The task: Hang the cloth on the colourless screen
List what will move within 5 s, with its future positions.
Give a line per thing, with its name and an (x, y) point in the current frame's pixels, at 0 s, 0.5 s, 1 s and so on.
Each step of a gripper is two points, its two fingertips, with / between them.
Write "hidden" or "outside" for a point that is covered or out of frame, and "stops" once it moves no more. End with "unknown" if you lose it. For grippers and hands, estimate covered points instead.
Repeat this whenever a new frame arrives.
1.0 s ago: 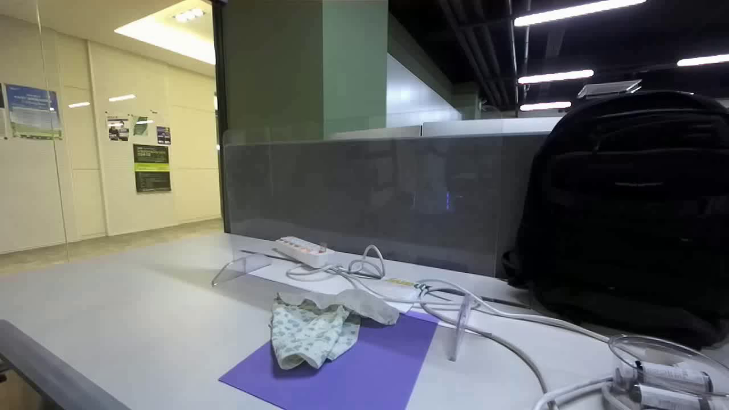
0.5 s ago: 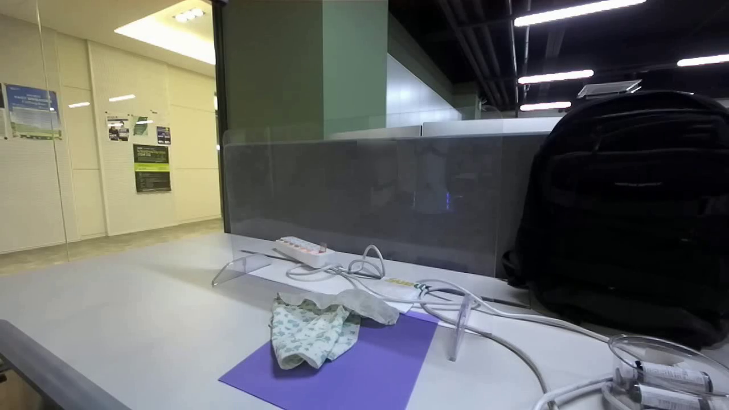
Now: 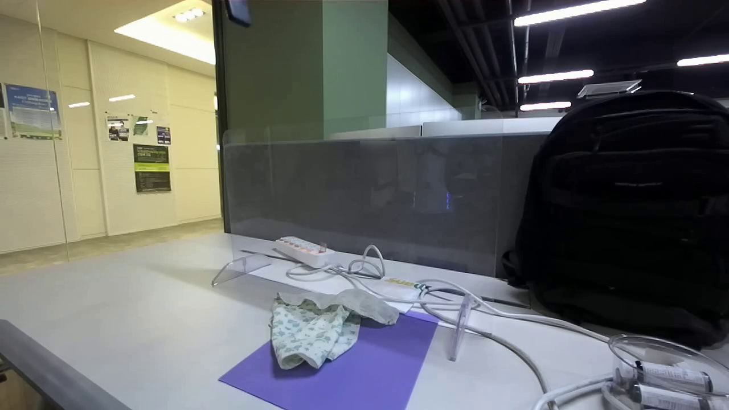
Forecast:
white cloth with green pattern: (325, 325) (325, 325) (325, 325) (325, 325) (325, 325) (325, 325) (325, 325) (325, 321) (326, 316) (325, 309) (302, 262)
gripper: outside/(245, 19) (346, 130)/(285, 145) (342, 202)/(291, 199) (342, 208)/(292, 204) (327, 266)/(285, 250) (344, 324)/(305, 304) (338, 349)/(304, 331) (321, 353)/(308, 346) (310, 348)/(310, 348) (315, 266)/(314, 265) (296, 160)/(295, 160)

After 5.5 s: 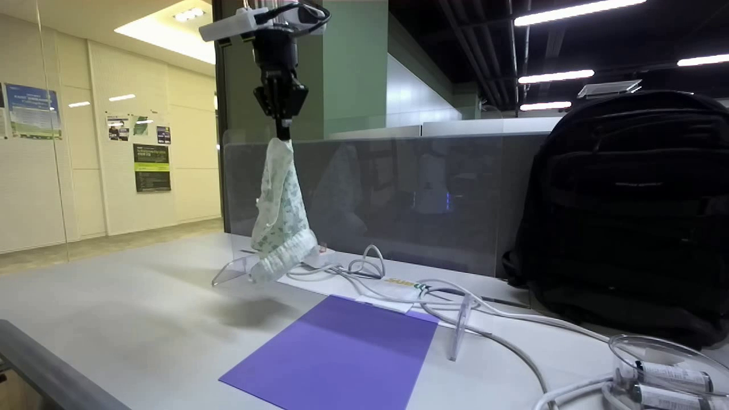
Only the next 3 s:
white cloth with green pattern: (280, 218) (303, 207) (300, 136) (302, 128) (318, 146) (336, 146) (345, 151)
gripper: (285, 141)/(284, 141) (296, 129)/(296, 129) (309, 64)/(309, 64) (330, 60)/(329, 60) (362, 92)/(362, 92) (388, 102)/(388, 102) (393, 115)/(387, 113)

